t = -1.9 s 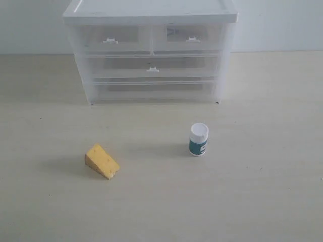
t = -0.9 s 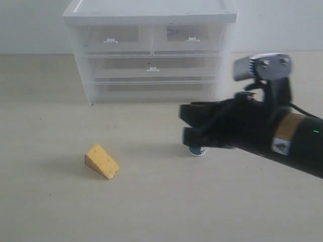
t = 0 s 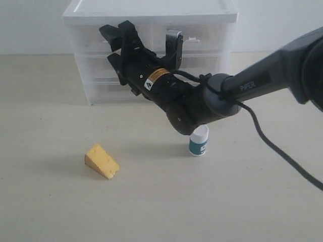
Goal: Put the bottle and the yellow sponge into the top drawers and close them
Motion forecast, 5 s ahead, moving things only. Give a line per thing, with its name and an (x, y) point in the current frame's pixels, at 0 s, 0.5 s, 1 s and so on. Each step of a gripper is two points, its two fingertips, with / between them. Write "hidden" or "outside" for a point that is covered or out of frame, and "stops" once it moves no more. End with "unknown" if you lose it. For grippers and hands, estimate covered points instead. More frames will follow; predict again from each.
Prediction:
yellow wedge sponge: (102, 161) (102, 161) (102, 161) (102, 161) (102, 161) (66, 181) (81, 83) hidden hidden (90, 68) (97, 50)
small clear plastic drawer: (114, 39) (114, 39) (110, 47) (106, 65) (104, 74) (104, 74) (104, 74) (104, 75) (103, 75) (103, 64) (109, 47)
robot's right gripper: (104, 31)/(111, 57) (104, 39)/(108, 53) (104, 48)/(104, 49) (91, 100)/(94, 102) (75, 180)/(110, 153) (88, 184)/(101, 168) (79, 62)/(98, 52) (94, 68)/(116, 56) (80, 133)/(80, 133) (89, 79)/(90, 79) (99, 49)/(99, 48)

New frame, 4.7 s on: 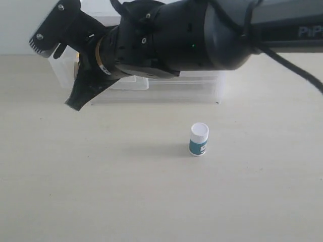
yellow wedge sponge: (90, 68) (102, 38) stops
white bottle with teal label: (199, 139) (199, 139) (199, 139) (199, 139) (199, 139) (199, 139) (199, 139) (199, 139) (198, 142) (195, 154) (194, 107)
small clear plastic drawer: (103, 58) (114, 39) stops
small clear plastic drawer: hidden (189, 38) (189, 38) (189, 38) (189, 45) (189, 58) (190, 70) (190, 73) (189, 73) (186, 73) (186, 73)
robot's right gripper: (91, 68)/(91, 68) (111, 34)/(111, 34) (154, 28)/(154, 28) (208, 37)/(212, 50) (190, 33)/(190, 53) (190, 45)/(190, 46) (177, 116)/(184, 122) (196, 152)/(222, 138) (191, 151)/(216, 133) (181, 161)/(191, 149) (184, 131)/(194, 110)

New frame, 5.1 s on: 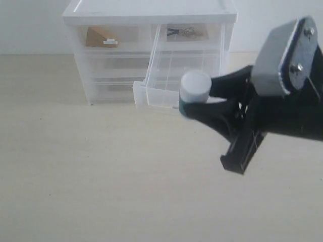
white bottle with teal label: (194, 94) hidden hidden (194, 98) hidden hidden hidden hidden (180, 86) (184, 86) (191, 83)
small clear plastic drawer: (186, 73) (186, 74) (186, 75) (186, 75) (186, 75) (186, 75) (186, 75) (186, 75) (186, 75) (188, 74) (193, 70)
robot's right gripper: (185, 106)/(198, 84) (186, 68)/(198, 46) (170, 88)/(195, 35) (223, 68)/(224, 66) (148, 86)/(148, 85) (145, 76)/(145, 76) (210, 64)/(210, 64) (147, 101)/(147, 101) (190, 69)/(190, 69) (179, 105)/(179, 105) (189, 95)/(189, 95)

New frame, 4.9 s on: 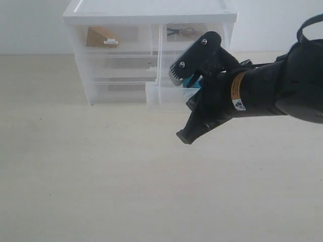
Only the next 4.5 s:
white bottle with teal label: (192, 85) (190, 75) (193, 70) (199, 70) hidden hidden (207, 33) stops
small clear plastic drawer: (194, 71) (189, 66) (191, 63) (195, 58) (192, 48) (189, 38) stops
robot's right gripper: (190, 102)/(190, 102) (185, 75)/(185, 75) (208, 94)/(208, 94) (219, 64)/(219, 64) (200, 42)/(200, 42) (212, 29)/(212, 29) (297, 113)/(297, 113) outside outside outside

